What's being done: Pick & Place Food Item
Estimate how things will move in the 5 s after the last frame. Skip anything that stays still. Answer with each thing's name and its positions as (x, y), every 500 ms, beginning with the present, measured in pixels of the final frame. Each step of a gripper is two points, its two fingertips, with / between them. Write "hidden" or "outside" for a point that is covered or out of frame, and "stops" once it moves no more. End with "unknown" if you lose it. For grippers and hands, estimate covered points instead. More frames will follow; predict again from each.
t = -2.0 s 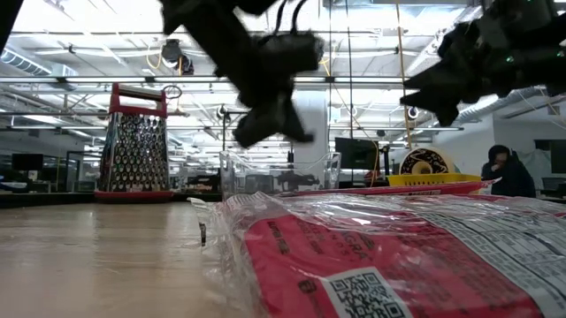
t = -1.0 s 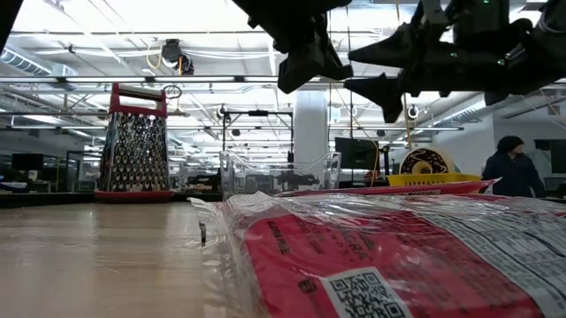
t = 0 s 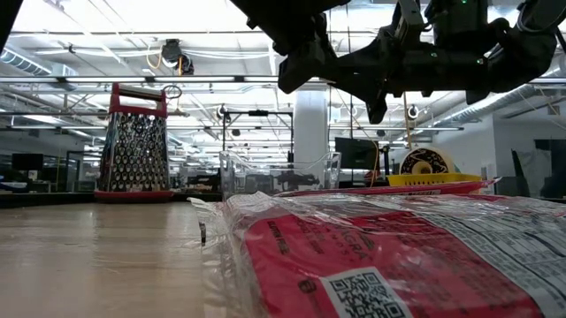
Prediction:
small snack packet: (337, 74) (336, 77) (355, 90) hidden hidden hidden hidden hidden hidden hidden hidden
red microwave popcorn bag: (382, 193) (382, 193) (382, 193) (382, 193) (382, 193) (382, 193) (382, 193) (382, 193) (382, 193) (366, 180) (346, 165)
robot's left gripper: (341, 70)/(341, 76) (345, 57)/(349, 69) (348, 20)/(356, 20) (300, 74)/(306, 70) (292, 84)/(297, 79) (292, 85)/(297, 81) (298, 79)/(300, 73) (293, 96)/(296, 90) stops
robot's right gripper: (330, 66)/(328, 79) (330, 70)/(329, 77) (344, 82)/(343, 88) (402, 139)/(405, 141) (434, 164)/(439, 165) (429, 163)/(442, 164) (405, 87)/(396, 100) (482, 131)/(451, 127) (494, 175)/(452, 156) (450, 215)/(412, 184) (409, 175)/(408, 173)

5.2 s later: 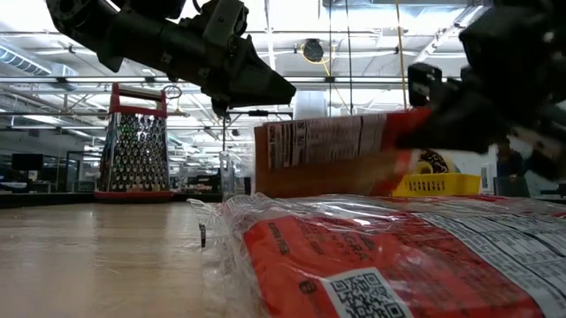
red microwave popcorn bag: (338, 159) (328, 88) (327, 95) (300, 96) (277, 147) (275, 163) (286, 191) hidden hidden hidden hidden
red microwave popcorn bag: hidden hidden hidden hidden hidden hidden hidden hidden hidden (336, 219) (326, 191)
red microwave popcorn bag: (407, 260) (407, 260) (407, 260) (407, 260) (407, 260) (407, 260) (407, 260) (407, 260) (407, 260) (416, 261) (425, 264)
robot's left gripper: (292, 97)/(295, 90) (292, 96)/(295, 91) (290, 102)/(293, 97) (286, 113)/(288, 109) (285, 115)/(288, 111) (285, 115)/(288, 111) (285, 115)/(288, 111) (286, 112)/(288, 106) (266, 117)/(265, 99) (267, 215)/(268, 203) (272, 252)/(269, 249)
robot's right gripper: (398, 143)/(398, 142) (375, 69)/(375, 69) (360, 76)/(360, 76) (332, 81)/(332, 81) (300, 130)/(300, 130) (299, 145)/(301, 143) (306, 120)/(312, 122) (327, 56)/(326, 67) (355, 7)/(344, 25) outside/(353, 3) outside/(359, 1)

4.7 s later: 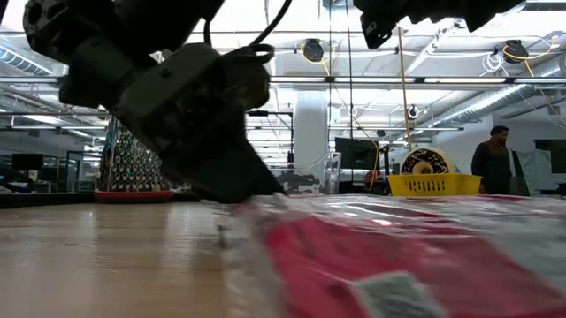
red microwave popcorn bag: (336, 219) (319, 173) (302, 127) (285, 80) (284, 82) (285, 82) (287, 80) (287, 83) (287, 85) (286, 98) (283, 128)
red microwave popcorn bag: (423, 261) (426, 266) (430, 271) (433, 276) stops
robot's left gripper: (278, 238)/(280, 230) (264, 259)/(261, 258) (259, 179)/(259, 179) (248, 58)/(248, 58) (248, 60)/(248, 60) (249, 59)/(249, 59) (248, 60)/(248, 60) (241, 38)/(248, 37) (211, 11)/(219, 4) (211, 18)/(218, 11) (207, 37)/(216, 31)
robot's right gripper: outside outside/(360, 3) (367, 4)/(353, 21) (358, 62)/(352, 75) (364, 63)/(356, 81) (319, 57)/(312, 84) (322, 54)/(320, 59) (324, 67)/(323, 68) (321, 60)/(321, 61) (308, 77)/(308, 78) (293, 121)/(293, 122)

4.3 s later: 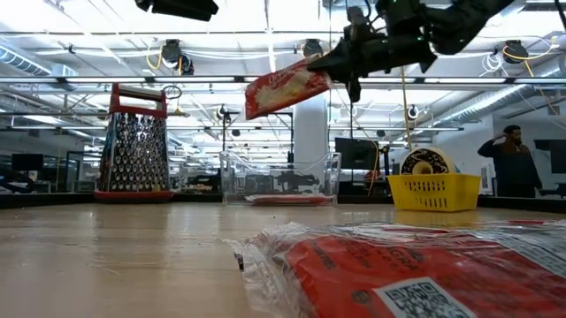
red microwave popcorn bag: (287, 87) (284, 116) (281, 146) (278, 170) (275, 174) (272, 189) stops
red microwave popcorn bag: (433, 276) (433, 276) (433, 276) (433, 276) (433, 276) (433, 276) (433, 276) (433, 276) (433, 276) (440, 274) (397, 202)
robot's left gripper: (212, 17)/(219, 10) (208, 30)/(216, 25) (211, 41)/(218, 33) (211, 42)/(218, 35) (211, 42)/(218, 35) (211, 42)/(218, 35) (211, 43)/(220, 32) (279, 111)/(277, 71) (362, 160)/(374, 124) (302, 259)/(298, 281) (277, 257)/(276, 258)
robot's right gripper: (312, 67)/(312, 68) (297, 104)/(297, 105) (294, 139)/(294, 139) (296, 144)/(298, 147) (291, 145)/(295, 150) (303, 128)/(311, 128) (360, 65)/(342, 78) (415, 53)/(387, 62) (416, 25)/(389, 37) (416, 19)/(389, 32) (407, 42)/(391, 55)

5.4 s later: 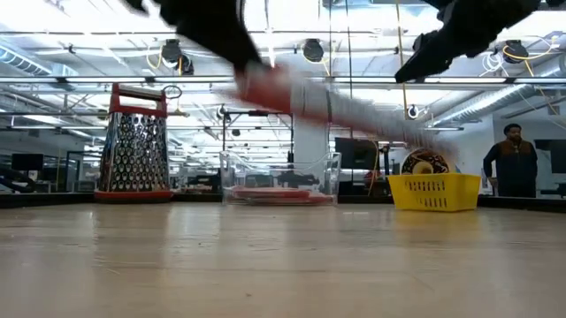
red microwave popcorn bag: (336, 108) hidden hidden hidden (356, 0) (352, 1) (352, 3) (352, 5) (337, 25) (305, 80) (267, 140)
robot's left gripper: (271, 81)/(271, 81) outside outside outside outside outside outside outside outside (240, 10)/(251, 13) (238, 23)/(250, 26)
robot's right gripper: (412, 66)/(398, 79) (420, 85)/(396, 90) (425, 19)/outside outside (424, 4)/outside outside outside outside (394, 22)/(394, 22) (343, 78)/(343, 78) (297, 123)/(297, 124)

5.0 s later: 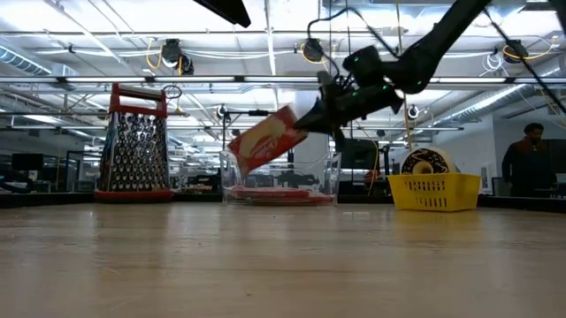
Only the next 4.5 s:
red microwave popcorn bag: (267, 140) (264, 148) (265, 167) (270, 183) (273, 188) stops
robot's left gripper: (238, 23)/(250, 26) (239, 25)/(249, 28) (239, 25)/(249, 28) (242, 27)/(245, 32) (204, 6)/outside (165, 50)/(152, 28) (160, 88)/(146, 70) stops
robot's right gripper: (297, 123)/(297, 124) (293, 137)/(294, 137) (290, 133)/(294, 142) (324, 78)/(326, 89) (413, 37)/(413, 47) (445, 39)/(441, 53) (457, 49)/(448, 64) (437, 57)/(428, 74) (432, 85)/(422, 98) (425, 101)/(425, 109)

